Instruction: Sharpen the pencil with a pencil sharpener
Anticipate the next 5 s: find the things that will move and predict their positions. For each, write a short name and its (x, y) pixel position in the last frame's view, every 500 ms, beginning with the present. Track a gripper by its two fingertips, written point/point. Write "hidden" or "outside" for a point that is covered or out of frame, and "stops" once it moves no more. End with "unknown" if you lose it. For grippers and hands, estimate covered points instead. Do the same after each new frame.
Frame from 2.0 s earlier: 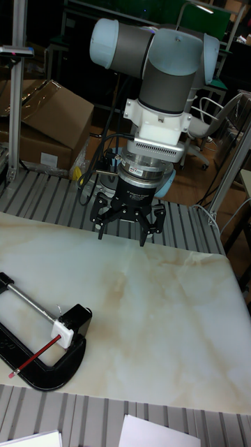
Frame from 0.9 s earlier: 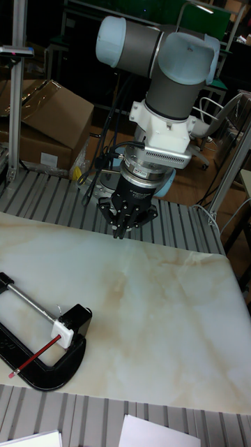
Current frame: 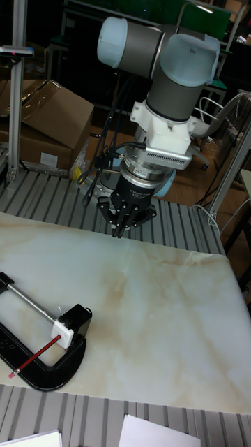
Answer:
black two-finger gripper: (114, 236)/(119, 238) (115, 238)/(121, 239) (117, 239)/(122, 240) (119, 240)/(126, 241) (124, 240)/(132, 241) (129, 253)/(133, 254) (128, 266)/(131, 266) (122, 287)/(129, 288) (119, 303)/(125, 304) (115, 313)/(121, 314) (111, 318)/(116, 320)

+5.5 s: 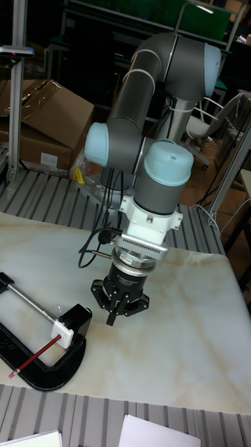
black two-finger gripper: (108, 324)/(111, 325) (103, 323)/(106, 324) (97, 322)/(101, 324) (94, 322)/(97, 323) (94, 324)/(97, 325) (95, 322)/(98, 323) (107, 316)/(110, 317) (119, 310)/(122, 311) (127, 306)/(130, 306) (121, 303)/(125, 304) (116, 301)/(119, 302)

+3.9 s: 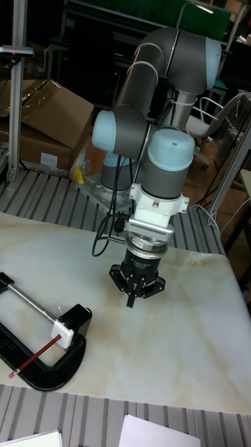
black two-finger gripper: (128, 306)/(131, 307) (122, 304)/(126, 305) (117, 301)/(120, 303) (111, 303)/(115, 304) (105, 306)/(109, 308) (101, 312)/(104, 313) (96, 318)/(99, 319) (92, 324)/(94, 325) (87, 320)/(90, 321) (84, 314)/(86, 315) (80, 309)/(83, 310)

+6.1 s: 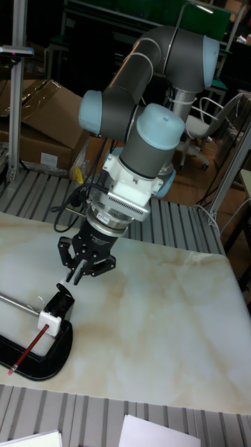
black and white pencil sharpener: (56, 312) (56, 312) (56, 312) (56, 312) (56, 312) (56, 312) (56, 312) (56, 312) (56, 312) (56, 314) (56, 317)
red pencil: (29, 349) (29, 349) (29, 349) (29, 349) (29, 349) (29, 349) (29, 349) (29, 349) (29, 349) (28, 350) (26, 353)
black two-finger gripper: (67, 281)/(75, 284) (61, 279)/(75, 283) (55, 277)/(74, 281) (52, 276)/(73, 280) (54, 279)/(71, 282) (57, 282)/(68, 284) (59, 284)/(67, 285) (60, 283)/(68, 285) (64, 283)/(72, 285) (70, 287)/(78, 290) (78, 297)/(88, 299)

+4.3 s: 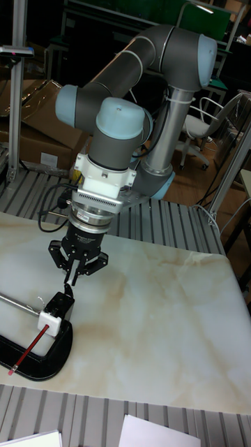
black and white pencil sharpener: (56, 312) (56, 316) (56, 318) (55, 319) stops
black C-clamp: (30, 343) (29, 345) (29, 347) stops
red pencil: (29, 349) (26, 352) (26, 354) (24, 355) stops
black two-finger gripper: (65, 283)/(73, 286) (76, 293)/(84, 296) (78, 300)/(95, 304) (84, 299)/(95, 302) (91, 298)/(96, 299) (90, 298)/(93, 300) (87, 300)/(90, 301) (84, 301)/(87, 302) (85, 308)/(89, 308) (87, 315)/(91, 316) (89, 322)/(93, 322)

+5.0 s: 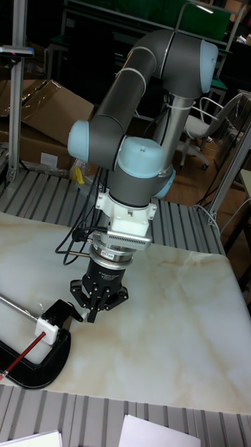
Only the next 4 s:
black two-finger gripper: (89, 322)/(93, 322) (89, 318)/(93, 319) (90, 315)/(93, 316) (87, 314)/(90, 316) (82, 315)/(85, 317) (77, 316)/(80, 318) (73, 312)/(77, 313) (69, 303)/(73, 305) (67, 299)/(71, 300)

